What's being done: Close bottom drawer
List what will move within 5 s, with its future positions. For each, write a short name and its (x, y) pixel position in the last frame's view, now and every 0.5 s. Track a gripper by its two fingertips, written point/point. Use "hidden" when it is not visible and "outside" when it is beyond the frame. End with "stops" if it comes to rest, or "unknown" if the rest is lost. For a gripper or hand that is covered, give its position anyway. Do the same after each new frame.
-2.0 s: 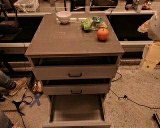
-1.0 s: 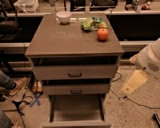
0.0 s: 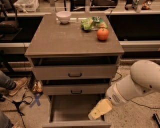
robot gripper with yellow fingers: (92, 119)/(90, 116) (89, 122)/(87, 119) (86, 125)/(84, 122) (83, 127)/(82, 125) (81, 127)/(80, 127) (82, 127)/(81, 127) (87, 127)/(86, 127) (93, 127)/(92, 126) (95, 127)/(94, 125) stops

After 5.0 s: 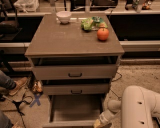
grey drawer with black handle: (77, 111) (77, 111) (77, 111) (77, 111) (77, 111) (77, 110) (77, 110) (77, 105) (77, 99) stops
robot gripper with yellow fingers: (95, 127)/(94, 125) (95, 127)/(94, 125) (95, 127)/(94, 125) (94, 127)/(93, 126) (93, 127)/(92, 127) (97, 127)/(97, 126) (98, 127)/(97, 126) (95, 125)/(94, 122) (92, 122)/(92, 120) (93, 120)/(92, 117) (95, 113)/(94, 111)

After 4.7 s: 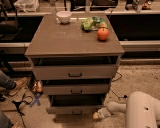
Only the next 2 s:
grey drawer with black handle: (77, 99) (77, 97) (77, 95) (77, 94) (77, 92)
robot gripper with yellow fingers: (94, 118)/(93, 115) (95, 111)/(95, 108) (95, 107)/(95, 104) (95, 104)/(95, 102) (96, 102)/(96, 100)

